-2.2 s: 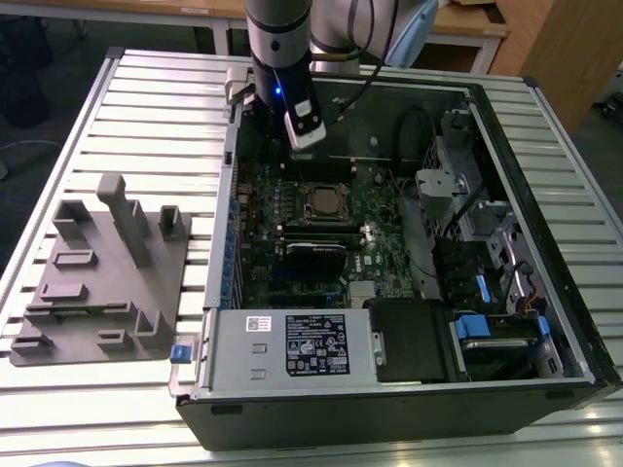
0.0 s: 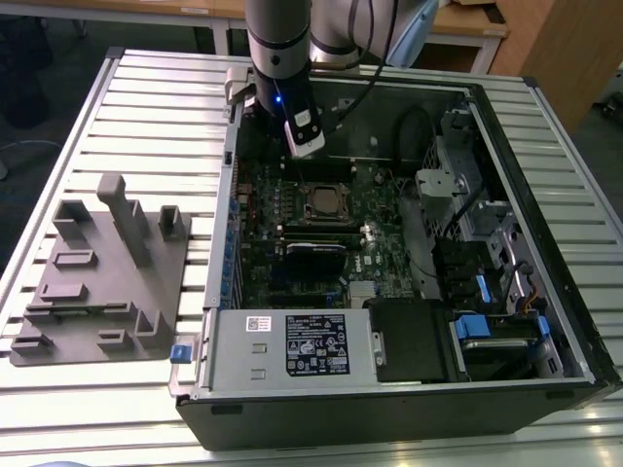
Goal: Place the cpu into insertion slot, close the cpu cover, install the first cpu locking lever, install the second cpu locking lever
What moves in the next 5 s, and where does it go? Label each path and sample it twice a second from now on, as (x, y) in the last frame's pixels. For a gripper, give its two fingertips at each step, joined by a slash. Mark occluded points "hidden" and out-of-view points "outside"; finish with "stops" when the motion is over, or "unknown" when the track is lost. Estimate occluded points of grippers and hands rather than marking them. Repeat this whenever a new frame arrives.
metal CPU locking lever: (299, 171) (301, 171) (303, 170) (305, 170) (308, 169) (318, 172) stops
gripper: (270, 163)/(270, 163) (273, 163)/(273, 163) (279, 164)/(279, 164) (282, 164)/(282, 164) (288, 164)/(288, 164) (293, 164)/(292, 164) (293, 165)/(292, 165) (293, 168)/(293, 168) (294, 169)/(293, 169) (297, 169)/(296, 169) (299, 170)/(299, 169)

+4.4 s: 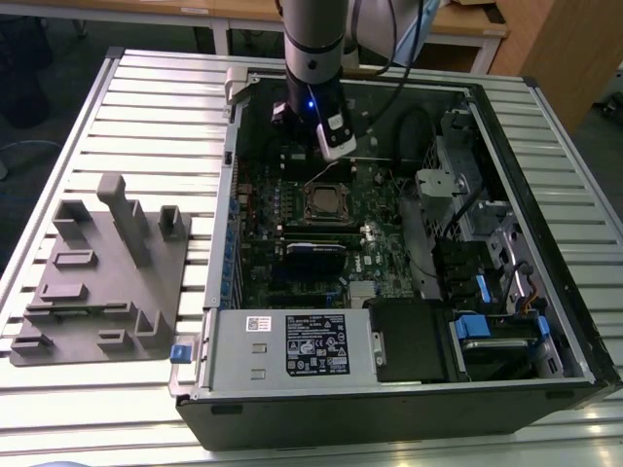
gripper: (296, 169)/(296, 169) (298, 169)/(298, 169) (300, 170)/(300, 170) (301, 172)/(300, 172) (301, 173)/(300, 173) (301, 173)/(301, 173) (305, 173)/(304, 173) stops

